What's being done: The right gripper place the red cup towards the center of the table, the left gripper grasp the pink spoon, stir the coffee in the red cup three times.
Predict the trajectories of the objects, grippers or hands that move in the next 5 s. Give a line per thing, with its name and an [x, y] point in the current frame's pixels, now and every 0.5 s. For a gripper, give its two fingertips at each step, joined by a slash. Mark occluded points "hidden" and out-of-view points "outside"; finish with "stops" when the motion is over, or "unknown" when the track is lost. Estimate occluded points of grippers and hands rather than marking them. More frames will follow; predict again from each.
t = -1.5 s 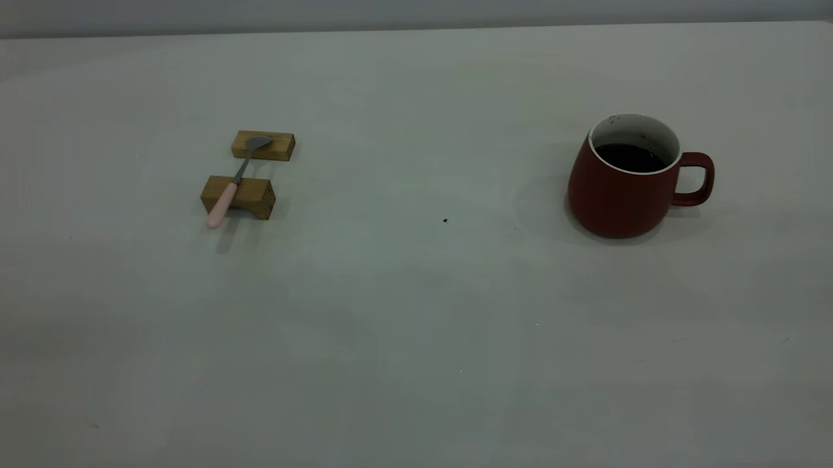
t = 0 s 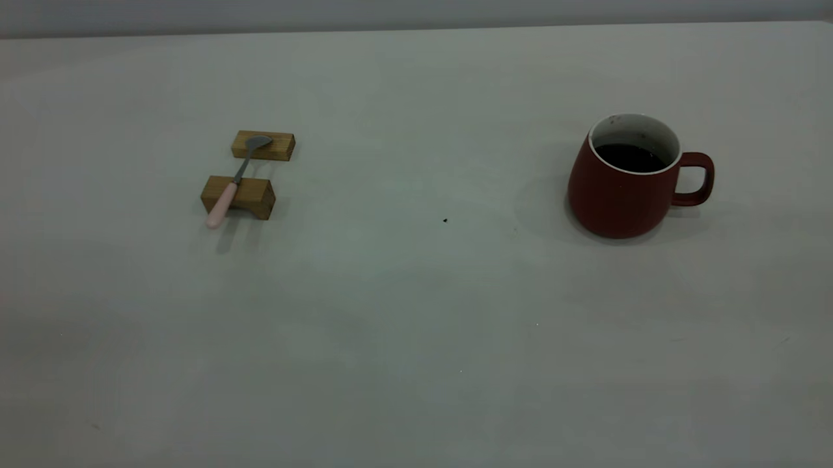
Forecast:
red cup: [630, 177] [630, 177] [630, 177] [629, 177] [626, 177] [622, 177] [566, 181] [491, 187] [458, 187] stops
robot's right gripper: outside outside outside [779, 173]/[796, 125] [705, 174]/[718, 133] [692, 189]/[702, 150] [617, 204]/[621, 161] [523, 209]/[535, 165] [501, 142]/[527, 104] outside outside

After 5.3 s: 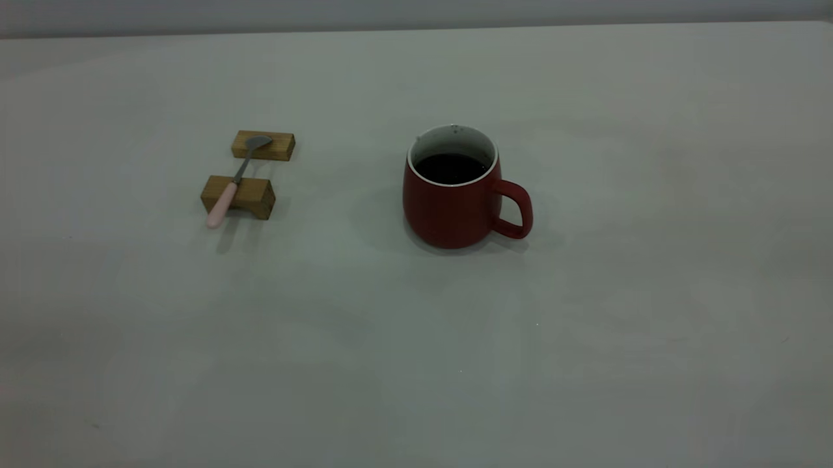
pink-handled spoon: [236, 182] [236, 182] [236, 182] [236, 182] [236, 182] [236, 182] [236, 182] [236, 182] [236, 182] [251, 91] [350, 27]
robot's left gripper: outside outside outside outside outside outside [92, 143]/[162, 143] [173, 219]/[232, 223] [204, 230]/[242, 233] [231, 127]/[247, 124] outside

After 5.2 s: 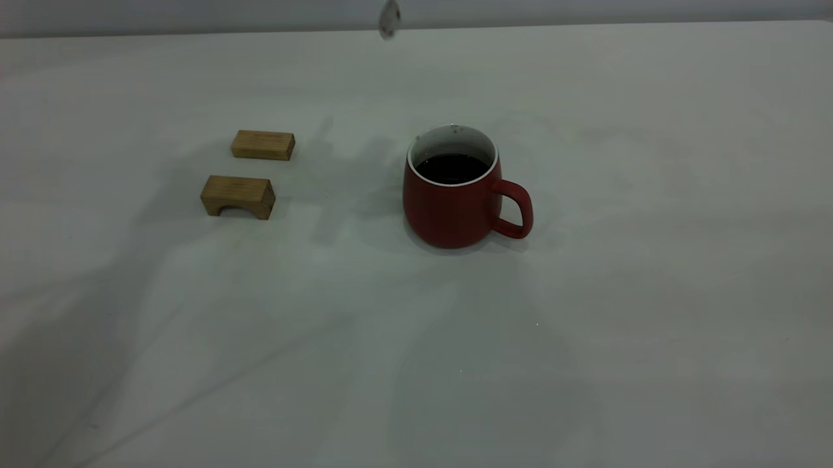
pink-handled spoon: [392, 3] [474, 63] [475, 120] [469, 125] [462, 130] [456, 135] [455, 140] [454, 145] [461, 150] [471, 153] [481, 157]
robot's left gripper: outside [517, 12]/outside [509, 89]/[514, 77] [519, 89]/[523, 76] [486, 96]/[490, 84] [485, 107]/[491, 95] [504, 99]/[510, 86] [483, 124]/[489, 111] [488, 133]/[500, 111] [444, 71]/[476, 32] outside

